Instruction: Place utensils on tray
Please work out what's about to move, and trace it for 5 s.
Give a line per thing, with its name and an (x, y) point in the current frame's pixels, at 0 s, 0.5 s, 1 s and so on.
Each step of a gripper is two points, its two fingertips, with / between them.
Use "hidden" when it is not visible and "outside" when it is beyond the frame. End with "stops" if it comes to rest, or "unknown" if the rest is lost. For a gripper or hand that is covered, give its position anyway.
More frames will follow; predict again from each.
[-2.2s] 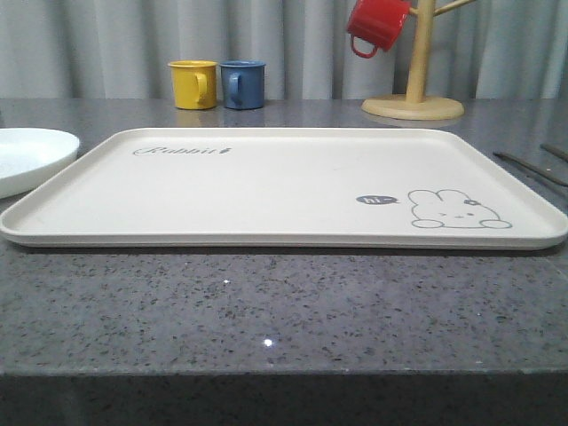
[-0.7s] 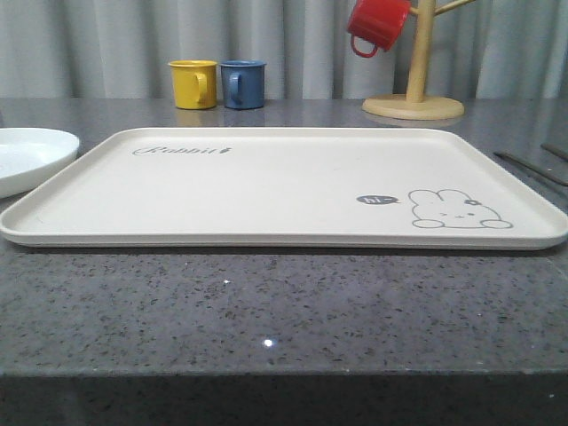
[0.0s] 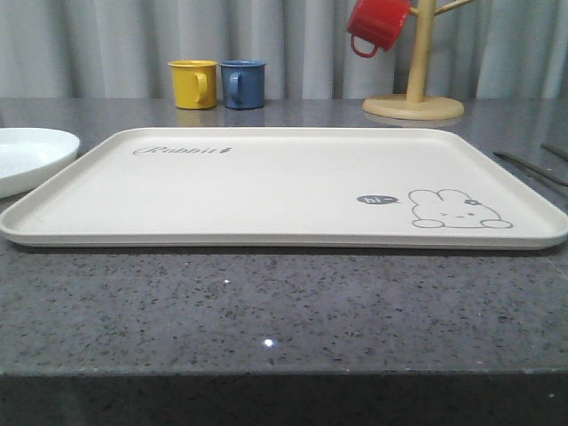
white plate: (21, 161) (21, 161) (29, 116) (37, 70) (84, 86) (160, 148) (196, 178) stops
left gripper: outside outside outside outside outside (100, 155)/(138, 141) (73, 102)/(117, 93) (37, 34)/(91, 31) outside outside outside

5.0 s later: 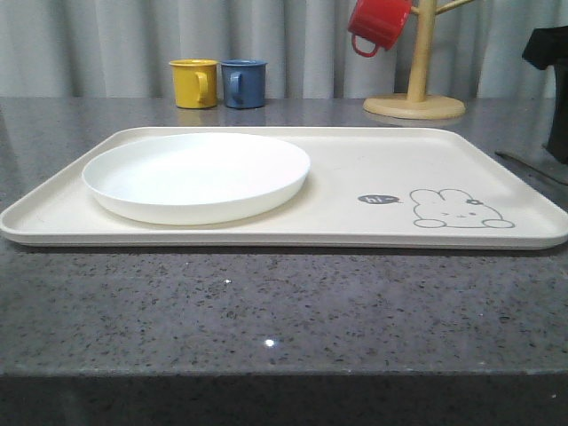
metal fork: (541, 173) (542, 174) (543, 154) (497, 126) (404, 154) (364, 184) stops
metal chopsticks: (557, 153) hidden hidden (557, 153) (557, 153) (557, 153) (557, 153) (557, 153) (557, 153) (521, 145) (477, 135)
right gripper: (555, 158)/(566, 162) (550, 175)/(563, 179) (549, 168)/(562, 171) (493, 136)/(506, 141) (378, 153)/(392, 156) (344, 179)/(364, 181) (404, 146)/(439, 146) outside outside outside (481, 142)/(502, 146)

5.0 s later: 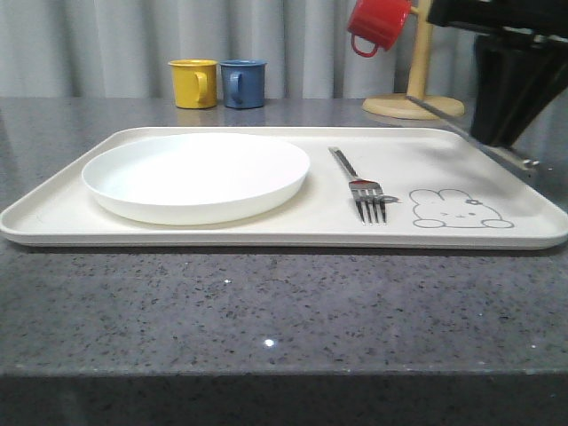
metal chopsticks: (476, 135) (417, 164) (412, 183) stops
metal spoon: hidden hidden hidden hidden hidden hidden hidden (499, 146) (476, 182) (477, 187) (477, 187)
right gripper: (481, 142)/(502, 146) (416, 173)/(437, 177) (425, 170)/(450, 175) (470, 122)/(497, 122) outside outside outside (474, 140)/(489, 144) (452, 165)/(472, 169) (448, 143)/(480, 149) outside

